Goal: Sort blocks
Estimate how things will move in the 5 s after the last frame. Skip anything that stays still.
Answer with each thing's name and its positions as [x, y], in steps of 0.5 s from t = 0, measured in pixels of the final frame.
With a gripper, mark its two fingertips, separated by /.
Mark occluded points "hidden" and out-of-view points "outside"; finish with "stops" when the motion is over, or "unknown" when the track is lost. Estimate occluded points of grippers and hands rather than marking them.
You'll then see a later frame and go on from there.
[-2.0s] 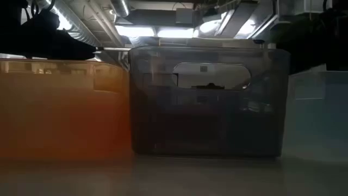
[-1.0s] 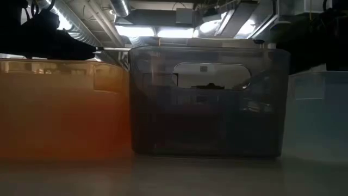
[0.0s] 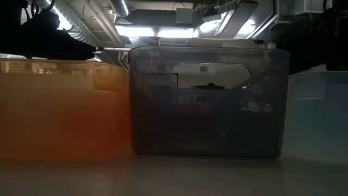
robot's left gripper: [94, 55]/[95, 50] [94, 57]/[95, 48] [97, 40]/[99, 32] [115, 52]/[119, 50] [95, 82]/[95, 83] [90, 109]/[86, 113] [92, 123]/[86, 127] [86, 124]/[85, 125] [92, 98]/[91, 97] [118, 71]/[117, 67] [118, 84]/[115, 79]
robot's right gripper: [273, 48]/[266, 56] [273, 48]/[266, 55] [272, 48]/[266, 55] [268, 50]/[265, 57] [269, 50]/[265, 57] [269, 50]/[265, 57] [269, 50]/[265, 57] [269, 49]/[265, 56] [267, 41]/[267, 49] [268, 46]/[273, 53] [268, 36]/[275, 43]

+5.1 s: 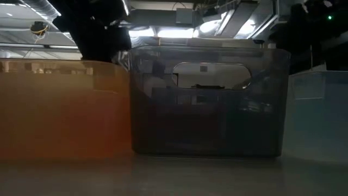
red block: hidden hidden hidden hidden hidden hidden hidden [241, 79] [246, 68] [253, 66] [253, 68]
robot's left gripper: [119, 90]/[117, 85] [122, 93]/[120, 88] [122, 93]/[120, 88] [122, 93]/[120, 88] [122, 93]/[120, 87] [124, 92]/[122, 86] [142, 81]/[142, 75] [149, 77]/[152, 73] [151, 74]/[152, 74] [150, 76]/[148, 79] [144, 84]/[140, 88]
robot's right gripper: [267, 37]/[275, 44] [262, 59]/[275, 64] [263, 101]/[279, 103] [267, 122]/[284, 121] [273, 132]/[287, 131] [268, 127]/[274, 127] [256, 100]/[261, 100] [242, 74]/[246, 78] [251, 63]/[251, 68] [254, 61]/[250, 69] [248, 62]/[245, 70]

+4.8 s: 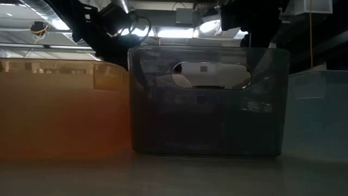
robot's left gripper: [145, 82]/[141, 86] [143, 92]/[138, 97] [140, 95]/[135, 100] [140, 100]/[134, 104] [139, 106]/[133, 110] [137, 106]/[136, 106] [144, 73]/[143, 73] [115, 59]/[113, 56] [105, 61]/[102, 57] stops
robot's right gripper: [248, 62]/[245, 70] [248, 62]/[245, 70] [244, 61]/[241, 68] [242, 60]/[240, 68] [242, 60]/[240, 68] [238, 60]/[236, 68] [204, 59]/[205, 63] [184, 83]/[185, 83] [182, 102]/[182, 100] [183, 106]/[183, 103] [186, 108]/[182, 104]

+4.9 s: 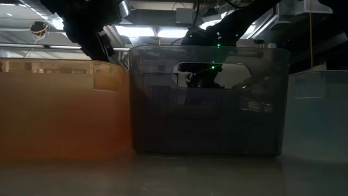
yellow-green block: hidden hidden hidden hidden hidden hidden [196, 79] [188, 66] [187, 71] hidden hidden
robot's left gripper: [106, 62]/[103, 58] [106, 62]/[103, 58] [106, 62]/[103, 58] [106, 62]/[103, 58] [106, 62]/[103, 58] [113, 64]/[110, 61] [134, 64]/[133, 63] [121, 80]/[122, 80] [108, 87]/[108, 87] [106, 88]/[106, 88] [107, 90]/[106, 90]
robot's right gripper: [186, 107]/[183, 103] [189, 93]/[184, 91] [213, 93]/[202, 93] [212, 102]/[201, 100] [211, 110]/[202, 108] [206, 106]/[203, 105] [192, 72]/[190, 72] [189, 58]/[186, 59] [186, 55]/[183, 56] [188, 59]/[182, 61] [202, 69]/[197, 71]

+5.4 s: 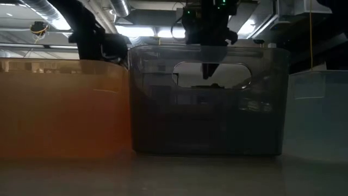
robot's left gripper: [103, 110]/[101, 110] [105, 118]/[104, 120] [106, 117]/[104, 118] [109, 115]/[106, 119] [105, 123]/[103, 124] [116, 110]/[116, 110] [132, 74]/[131, 71] [145, 56]/[143, 52] [143, 31]/[143, 23] [114, 1]/outside [100, 5]/outside
robot's right gripper: [207, 74]/[203, 77] [207, 75]/[204, 78] [203, 75]/[200, 77] [203, 75]/[200, 77] [203, 75]/[200, 77] [220, 67]/[217, 71] [227, 80]/[224, 85] [216, 93]/[213, 94] [209, 92]/[208, 93] [199, 86]/[196, 86] [186, 96]/[180, 93]

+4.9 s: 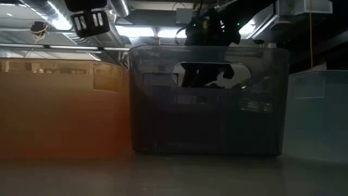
orange block: hidden hidden hidden hidden hidden hidden [146, 53] [92, 11] [75, 14] hidden hidden
robot's left gripper: outside [89, 37]/[86, 8] [88, 41]/[84, 13] [90, 41]/[86, 12] [109, 50]/[109, 27] [121, 53]/[119, 40] [97, 53]/[92, 46] [86, 57]/[80, 50] [31, 57]/[17, 45] outside outside
robot's right gripper: [187, 89]/[180, 87] [188, 116]/[181, 113] [183, 118]/[176, 113] [184, 126]/[177, 122] [184, 124]/[182, 122] [171, 86]/[170, 86] [141, 47]/[140, 48] [78, 4]/[78, 9] [59, 4]/[60, 11] [66, 4]/[67, 21] [77, 8]/[77, 23]

